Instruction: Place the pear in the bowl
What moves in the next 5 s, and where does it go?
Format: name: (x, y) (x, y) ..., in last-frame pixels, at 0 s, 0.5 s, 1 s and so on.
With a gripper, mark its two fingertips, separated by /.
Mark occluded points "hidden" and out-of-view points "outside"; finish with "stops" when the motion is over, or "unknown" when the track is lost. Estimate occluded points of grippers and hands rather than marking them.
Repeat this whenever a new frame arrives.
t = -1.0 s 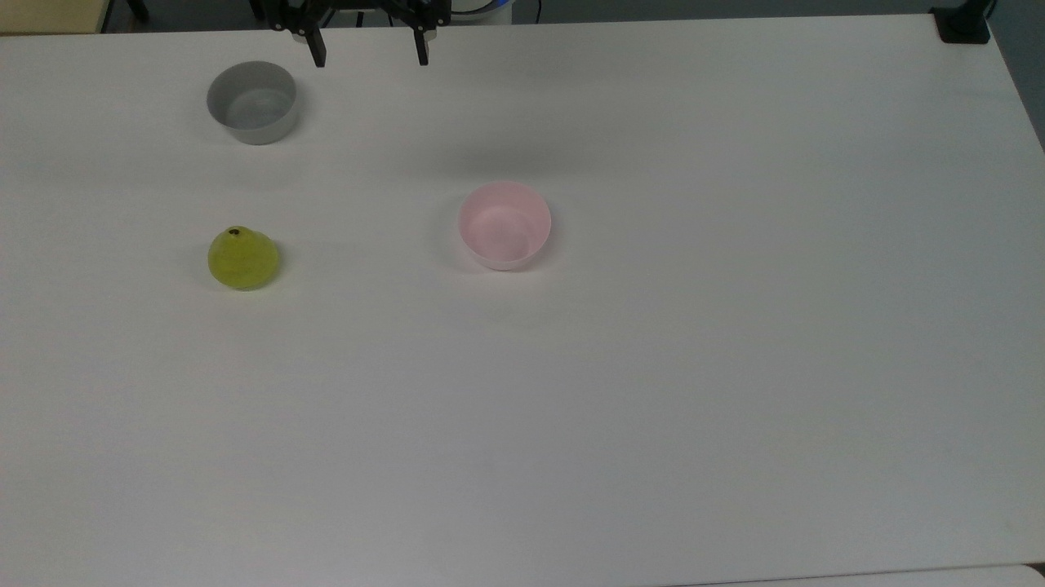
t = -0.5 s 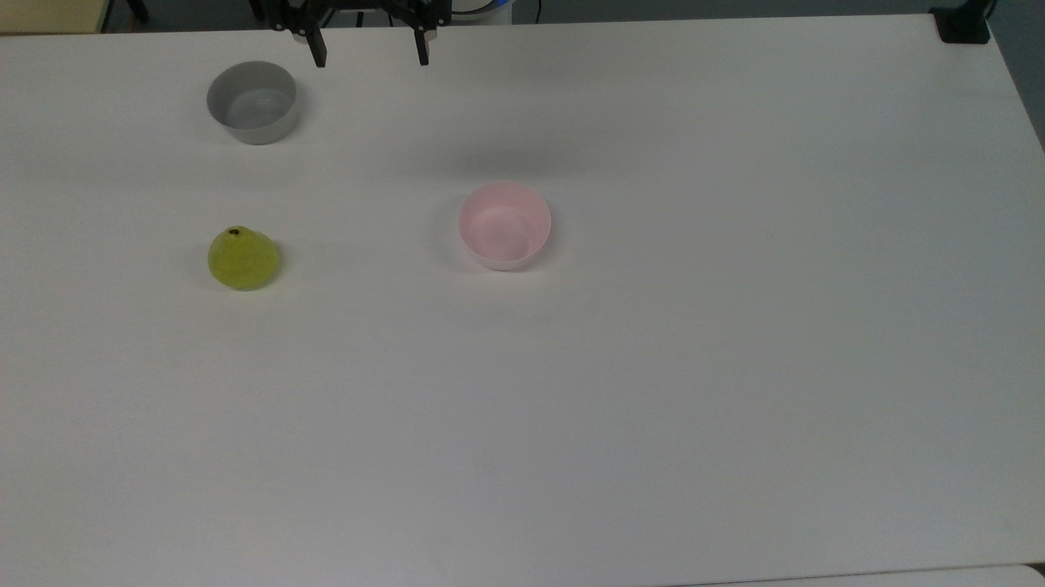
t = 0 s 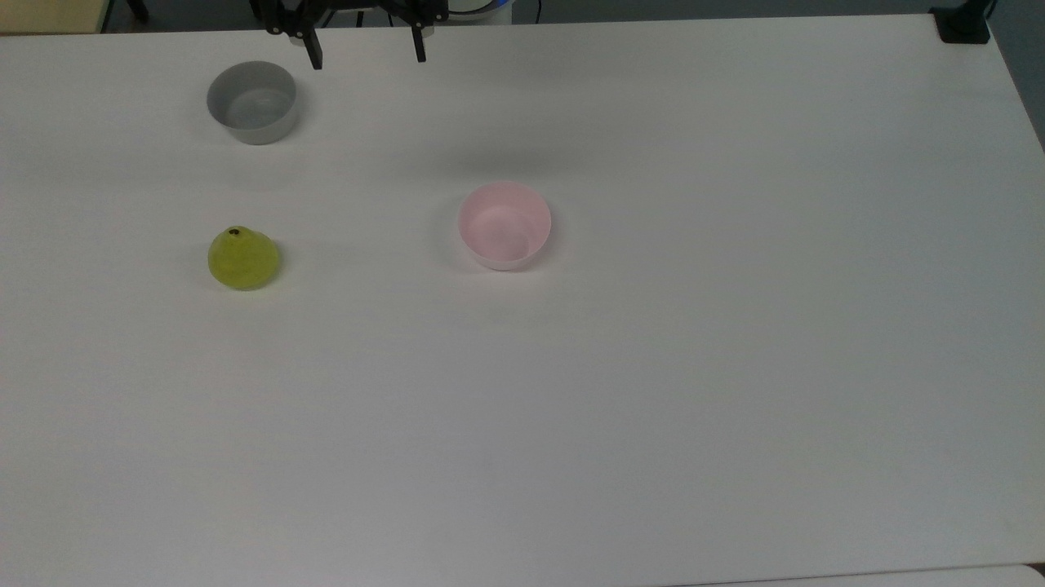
green pear: (243, 259) (243, 259) (243, 259) (243, 259) (243, 259) (243, 259) (242, 260) (239, 261) (240, 236) (258, 175) (299, 116)
gripper: (321, 64)/(415, 61) (279, 63)/(375, 51) (221, 58)/(316, 50) (167, 114)/(260, 115) (183, 184)/(266, 193) (199, 233)/(277, 243) (200, 249)/(274, 258) (210, 258)/(265, 265) (209, 240)/(266, 246) (226, 169)/(287, 173) (262, 106)/(327, 104)

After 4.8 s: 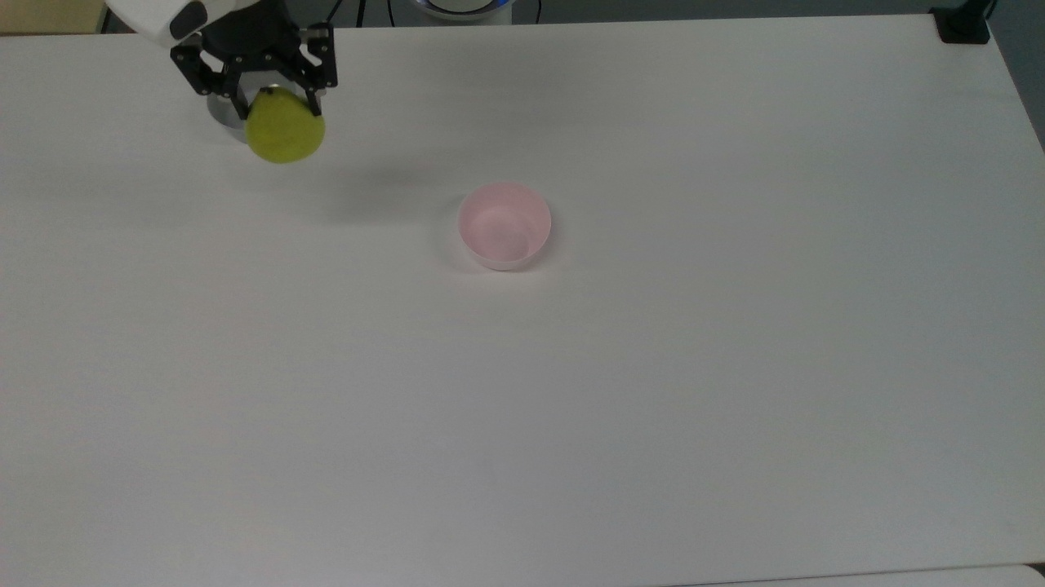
green pear: (284, 126) (338, 104) (423, 107) (483, 132) (501, 178) (505, 209) (506, 227) stops
gripper: (250, 119)/(314, 120) (292, 93)/(358, 88) (387, 81)/(455, 73) (457, 145)/(520, 139) (474, 190)/(533, 185) (482, 233)/(538, 228) (486, 246)/(540, 241) (488, 254)/(541, 248) (477, 249)/(550, 245) (462, 213)/(541, 212) (393, 104)/(480, 110)

